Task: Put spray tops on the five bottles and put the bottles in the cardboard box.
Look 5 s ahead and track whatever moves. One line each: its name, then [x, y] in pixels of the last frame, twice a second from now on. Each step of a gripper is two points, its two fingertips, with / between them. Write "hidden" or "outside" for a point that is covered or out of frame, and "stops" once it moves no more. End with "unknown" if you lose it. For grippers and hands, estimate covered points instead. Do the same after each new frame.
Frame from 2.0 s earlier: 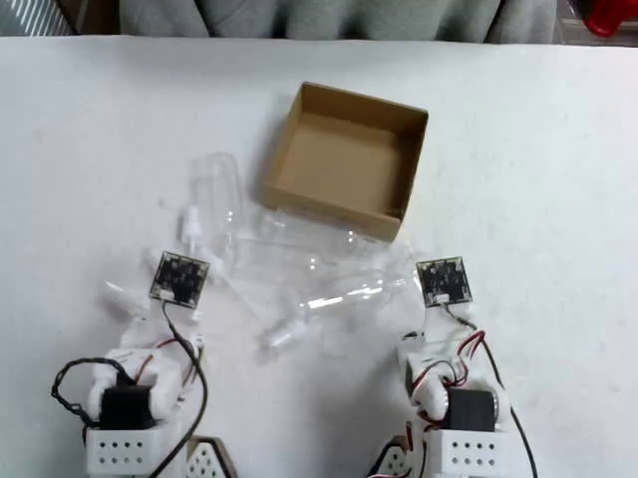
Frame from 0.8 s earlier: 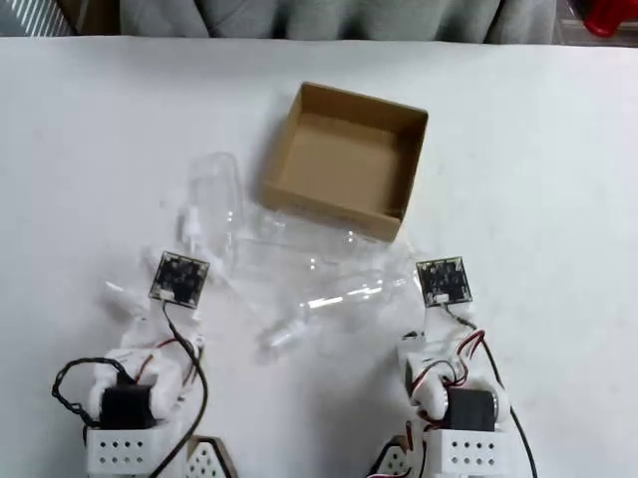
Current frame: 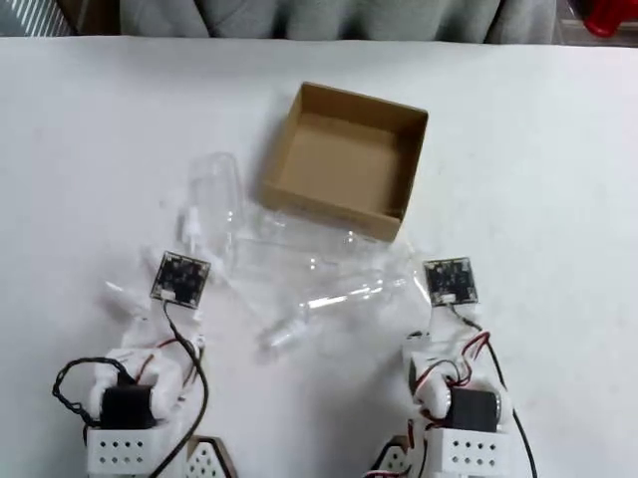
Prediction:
clear plastic bottle: [420, 289] [445, 282] [466, 273] stops
left gripper: [179, 325]/[165, 321] [176, 320]/[162, 316] [173, 321]/[161, 311] [170, 303]/[158, 295] [168, 286]/[155, 279] [175, 268]/[155, 266] [189, 257]/[152, 262] stops
right gripper: [432, 327]/[446, 325] [455, 325]/[469, 325] [460, 328]/[474, 327] [460, 328]/[474, 327] [460, 328]/[474, 327] [459, 328]/[473, 326] [460, 327]/[474, 323] [467, 311]/[482, 308] [462, 251]/[477, 249] [450, 177]/[466, 179] [423, 167]/[437, 169]

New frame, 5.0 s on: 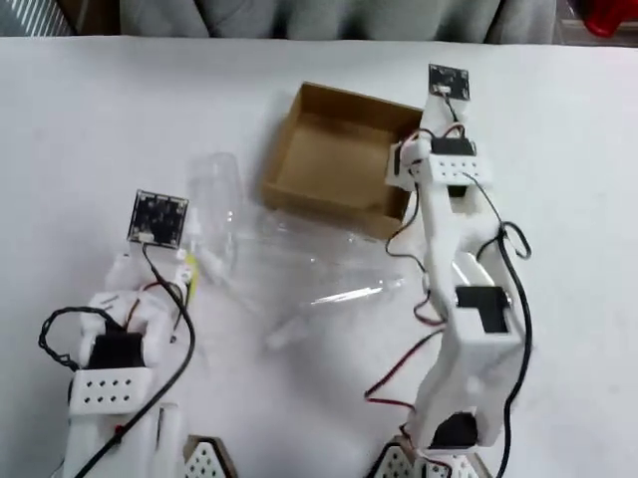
cardboard box: [345, 161] [329, 162] [316, 165] [310, 173] stops
clear plastic bottle: [286, 262] [284, 270] [283, 278] [281, 288] [280, 292] [280, 292] [280, 292] [280, 292] [280, 292] [280, 292] hidden
clear plastic bottle: [317, 235] [315, 242] [314, 248] [312, 255] stops
clear plastic bottle: [348, 296] [348, 302] [349, 308] [349, 310] [349, 312] stops
white spray top: [220, 274] [218, 275] [215, 277] [210, 282] [208, 284] [208, 284] [208, 284] [206, 285] stops
left gripper: [191, 255]/[153, 264] [191, 253]/[153, 264] [191, 252]/[153, 264] [190, 250]/[153, 264] [188, 247]/[152, 263] [187, 244]/[152, 262] [185, 241]/[151, 260] [164, 238]/[129, 255] [125, 236]/[85, 243] [117, 237]/[73, 242] [98, 239]/[55, 249]
right gripper: [423, 167]/[437, 169] [403, 177]/[417, 174] [386, 185]/[399, 179] [379, 191]/[390, 182] [377, 195]/[388, 186] [378, 198]/[390, 191] [382, 206]/[395, 200] [351, 228]/[364, 220] [268, 257]/[280, 244] [220, 267]/[238, 248] [201, 278]/[224, 254]

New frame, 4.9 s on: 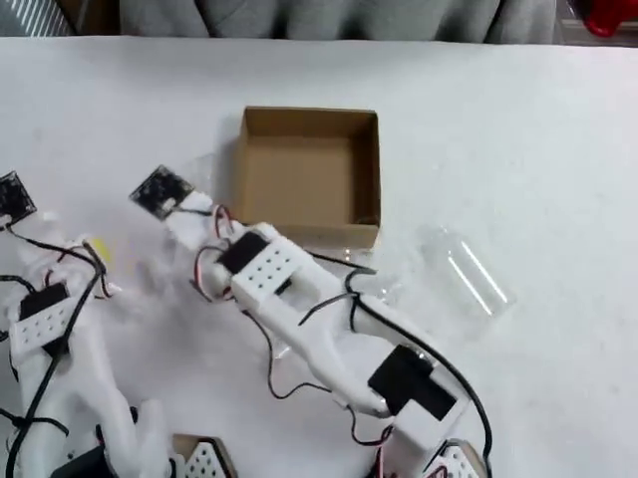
white spray top: [202, 288] [202, 288] [202, 288] [202, 288] hidden hidden hidden hidden hidden hidden [576, 332]
white spray top: [296, 341] hidden hidden hidden hidden hidden [304, 361] stops
left gripper: [98, 239]/[55, 249] [97, 239]/[54, 250] [97, 239]/[54, 250] [97, 239]/[54, 250] [97, 239]/[54, 250] [97, 239]/[54, 250] [97, 239]/[54, 250] [99, 238]/[56, 248] [101, 237]/[59, 247] [102, 236]/[60, 246] [127, 235]/[82, 237]
right gripper: [202, 276]/[225, 252] [194, 285]/[220, 260] [192, 292]/[216, 270] [204, 291]/[223, 275] [256, 269]/[274, 255] [308, 247]/[325, 236] [415, 239]/[431, 232] [548, 268]/[566, 265] [579, 307]/[597, 304] [582, 323]/[600, 320] [611, 344]/[635, 340]

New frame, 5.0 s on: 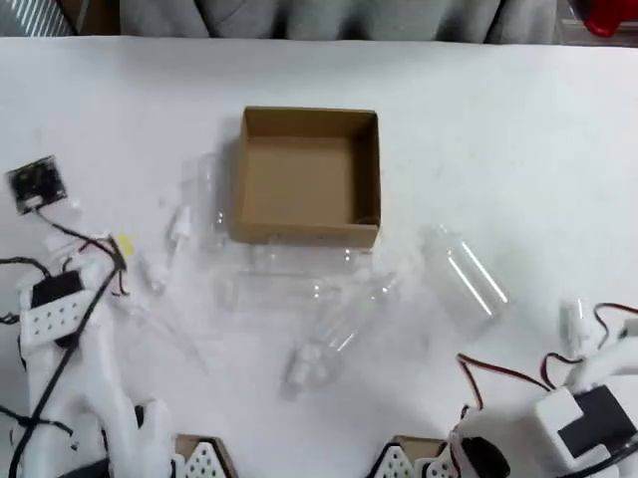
clear plastic bottle: [285, 292] [285, 292] [285, 292] [285, 292] [285, 292] [285, 292] [285, 292] [285, 292] [287, 290] [290, 285] [294, 277]
left gripper: [127, 235]/[82, 237] [245, 272]/[208, 244] [274, 350]/[275, 301] [299, 339]/[303, 282] [298, 326]/[299, 272] [297, 313]/[295, 262] [293, 321]/[292, 269] [296, 321]/[295, 271] [300, 319]/[298, 270] [307, 312]/[301, 266] [318, 302]/[305, 260]

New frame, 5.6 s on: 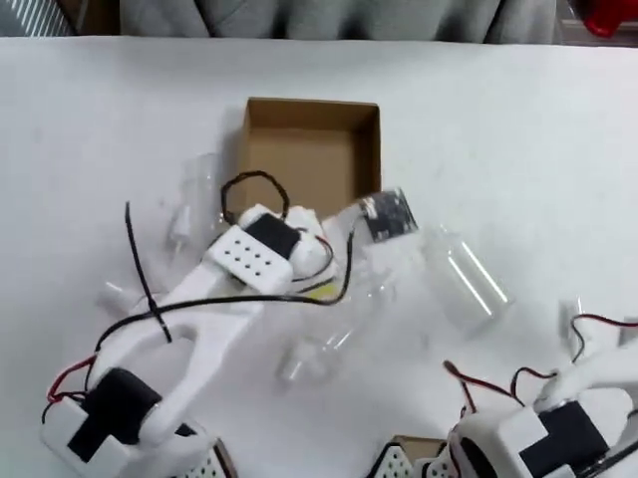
clear plastic bottle: [299, 269] [295, 258] [292, 253] [291, 252] [291, 252] [291, 252] [291, 252] [285, 247] [271, 235] [257, 223] [232, 203]
white spray top: [578, 332] hidden hidden hidden hidden hidden hidden hidden hidden hidden [410, 110]
left gripper: [330, 290]/[309, 253] [324, 276]/[298, 241] [321, 270]/[293, 236] [320, 269]/[292, 235] [320, 269]/[292, 235] [320, 269]/[292, 235] [320, 269]/[292, 235] [316, 263]/[287, 229] [307, 247]/[273, 215] [297, 232]/[260, 200] [272, 201]/[228, 179]
right gripper: [612, 351]/[636, 350] [583, 316]/[616, 318] [569, 318]/[606, 319] [567, 324]/[603, 325] [569, 326]/[602, 327] [570, 327]/[596, 328] [570, 327]/[592, 328] [570, 314]/[591, 315] [574, 282]/[594, 283] [577, 250]/[597, 251] [452, 146]/[482, 141]

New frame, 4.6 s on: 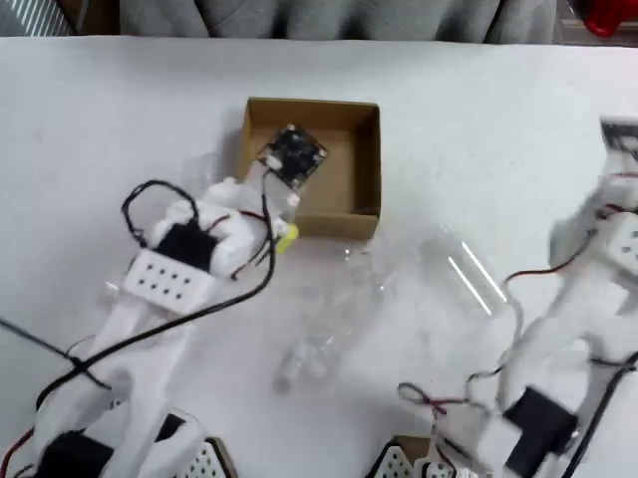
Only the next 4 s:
clear plastic bottle: [254, 221] [227, 199] [219, 208] [216, 225] [211, 229] [205, 227] [199, 234] [190, 227] [185, 221]
white spray top: hidden [410, 110] [361, 95] [300, 76] [262, 52] [251, 46] [247, 51] [214, 89] [194, 131]
left gripper: [295, 229]/[257, 197] [266, 194]/[221, 174] [258, 200]/[210, 182] [255, 216]/[206, 197] [251, 217]/[199, 203] [246, 213]/[193, 203] [241, 216]/[188, 206] [231, 210]/[177, 201] [224, 205]/[171, 197]
right gripper: [577, 244]/[598, 245] [421, 122]/[454, 115] [343, 72]/[380, 65] [285, 39]/[324, 36] [246, 18]/[287, 17] [237, 10]/[276, 12] [233, 17]/[272, 20] [196, 60]/[232, 56] [172, 109]/[208, 100]

